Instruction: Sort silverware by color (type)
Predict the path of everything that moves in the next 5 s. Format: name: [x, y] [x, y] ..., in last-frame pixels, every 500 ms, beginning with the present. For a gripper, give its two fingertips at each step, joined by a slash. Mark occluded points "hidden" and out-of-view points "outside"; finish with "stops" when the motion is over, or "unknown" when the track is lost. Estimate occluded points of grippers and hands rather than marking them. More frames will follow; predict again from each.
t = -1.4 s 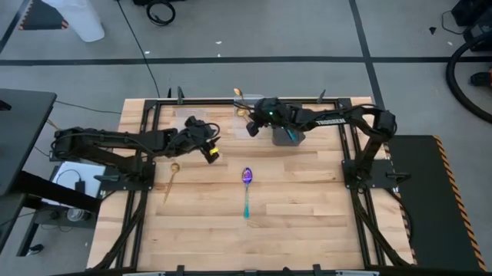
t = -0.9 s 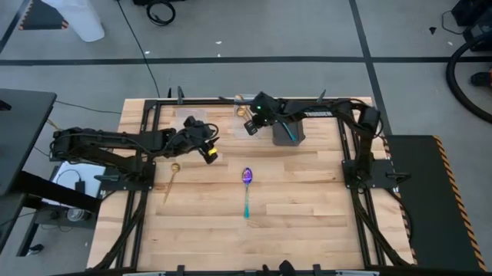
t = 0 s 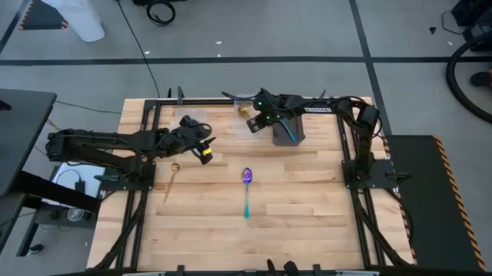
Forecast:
gold spoon: [171, 181] [171, 181] [171, 181] [171, 181] [171, 181] [171, 181] [180, 176] [200, 162] [214, 143] [223, 128] [225, 129]
robot's left gripper: [212, 131]/[216, 137] [206, 139]/[210, 145] [187, 150]/[192, 154] [182, 159]/[187, 163] [174, 171]/[179, 174] [170, 180]/[174, 183] [175, 181]/[175, 181] [203, 164]/[203, 164] [217, 137]/[217, 137] [223, 127]/[223, 128] [227, 127]/[227, 127]
robot's right gripper: [256, 124]/[258, 124] [252, 121]/[254, 120] [245, 119]/[247, 116] [242, 144]/[244, 141] [243, 160]/[244, 156] [241, 163]/[242, 160] [241, 164]/[241, 161] [239, 158]/[240, 154] [231, 149]/[235, 140] [223, 141]/[227, 132] [225, 133]/[227, 128]

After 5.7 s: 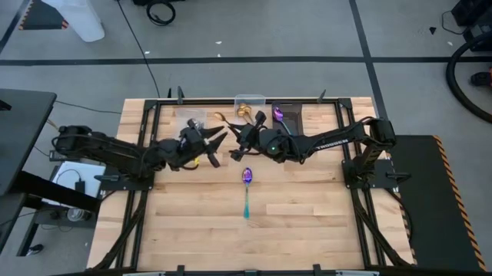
gold spoon: [228, 125] [230, 115] [240, 108] [246, 107] [249, 113] [250, 116] [251, 118] [253, 119] [254, 120] hidden hidden
robot's left gripper: [224, 127]/[227, 132] [215, 135]/[219, 141] [206, 136]/[208, 140] [204, 132]/[207, 135] [205, 132]/[207, 135] [205, 132]/[207, 135] [205, 134]/[208, 137] [205, 134]/[208, 137] [205, 135]/[208, 138] [206, 135]/[209, 138] [210, 140]/[212, 143]
robot's right gripper: [229, 126]/[229, 125] [233, 120]/[234, 119] [242, 115]/[243, 114] [248, 114]/[249, 113] [251, 117]/[252, 117] [253, 124]/[254, 123] [252, 124]/[254, 123] [247, 121]/[250, 118] [240, 119]/[244, 115] [233, 123]/[237, 119] [233, 143]/[237, 137]

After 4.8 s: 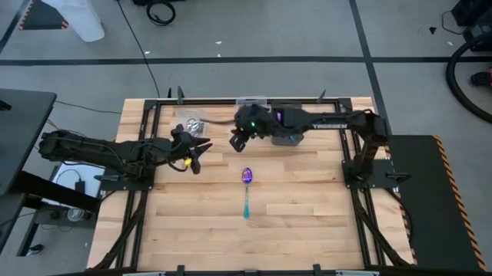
iridescent purple spoon: [247, 190] [247, 190] [247, 190] [247, 190] [247, 190] [247, 190] [247, 190] [247, 190] [248, 188] [251, 182] [256, 173]
robot's left gripper: [210, 140]/[212, 143] [213, 152]/[214, 156] [212, 167]/[212, 171] [208, 159]/[209, 162] stops
robot's right gripper: [232, 131]/[235, 126] [232, 160]/[236, 155] [238, 178]/[242, 173] [239, 185]/[244, 181] [235, 190]/[240, 185] [241, 195]/[247, 190] [244, 192]/[251, 187] [246, 192]/[250, 190] [248, 192]/[248, 192] [252, 186]/[252, 186] [254, 175]/[254, 174]

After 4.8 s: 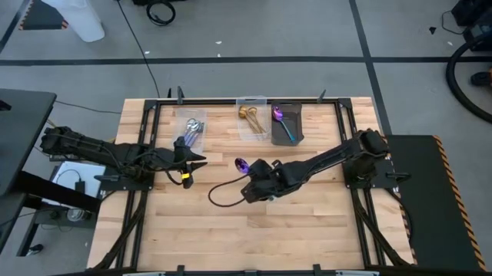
iridescent purple spoon: [253, 178] [261, 165] [268, 152] [277, 138] [284, 124] [288, 116] [290, 113] [291, 112] [289, 117] [288, 122] [287, 124]
robot's right gripper: [253, 179]/[253, 179] [257, 165]/[257, 165] [268, 151]/[268, 151] [277, 139]/[277, 139] [283, 124]/[284, 124] [289, 114]/[289, 113] [290, 111]/[290, 111] [289, 109]/[290, 109] [288, 114]/[288, 114] [287, 118]/[287, 118] [286, 123]/[286, 122]

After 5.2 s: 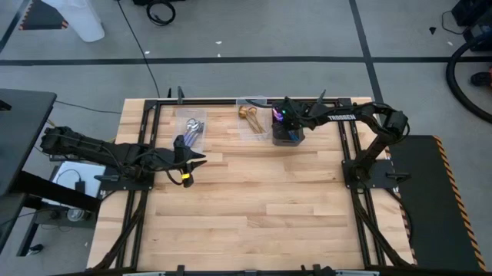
robot's left gripper: [206, 156]/[207, 160] [206, 156]/[207, 160] [206, 156]/[207, 160] [205, 157]/[205, 161] [197, 150]/[198, 154] [190, 144]/[191, 148] [183, 146]/[183, 149] [181, 147]/[181, 151] [188, 150]/[188, 154] [189, 151]/[189, 154] [191, 155]/[191, 158]
robot's right gripper: [285, 123]/[285, 123] [285, 126]/[287, 125] [282, 129]/[286, 127] [282, 127]/[286, 124] [288, 116]/[292, 112] [297, 112]/[301, 108] [308, 116]/[311, 111] [319, 122]/[320, 118] [323, 129]/[323, 125] [316, 133]/[316, 129] [311, 136]/[312, 132]

